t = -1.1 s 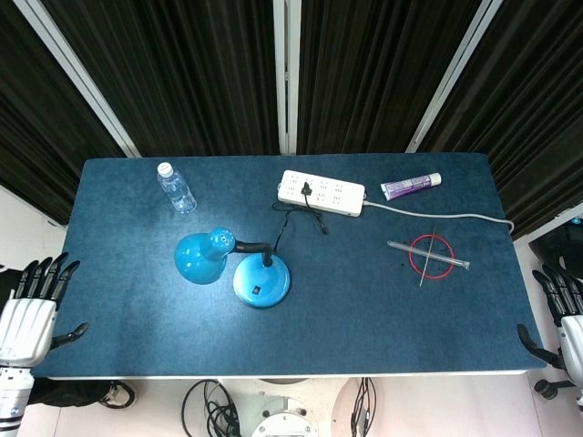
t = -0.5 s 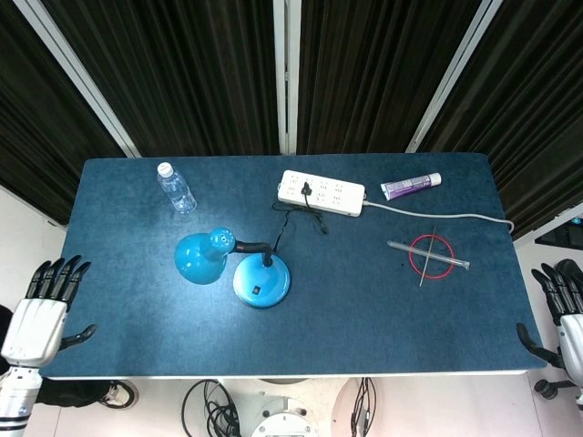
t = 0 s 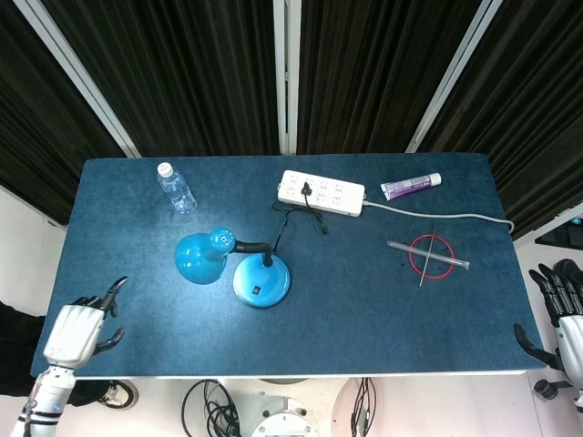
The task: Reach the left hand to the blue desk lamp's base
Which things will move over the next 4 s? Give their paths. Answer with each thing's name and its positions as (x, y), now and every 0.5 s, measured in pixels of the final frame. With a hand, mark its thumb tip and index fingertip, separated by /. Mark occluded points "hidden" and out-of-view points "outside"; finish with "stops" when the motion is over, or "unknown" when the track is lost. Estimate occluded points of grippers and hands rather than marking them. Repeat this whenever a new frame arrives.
left robot hand: (123, 330)/(126, 278) (183, 333)/(197, 296) (215, 329)/(231, 295) (231, 323)/(249, 291) (239, 319)/(257, 289) (239, 318)/(257, 289) (229, 316)/(247, 284) (176, 303)/(186, 268) (118, 293)/(118, 255)
right robot hand: (516, 325)/(530, 270) (519, 326)/(533, 271) (526, 324)/(541, 270) (527, 323)/(545, 269) (532, 322)/(550, 268) (534, 321)/(552, 268) (533, 321)/(551, 267) (531, 322)/(549, 268) (528, 324)/(546, 269)

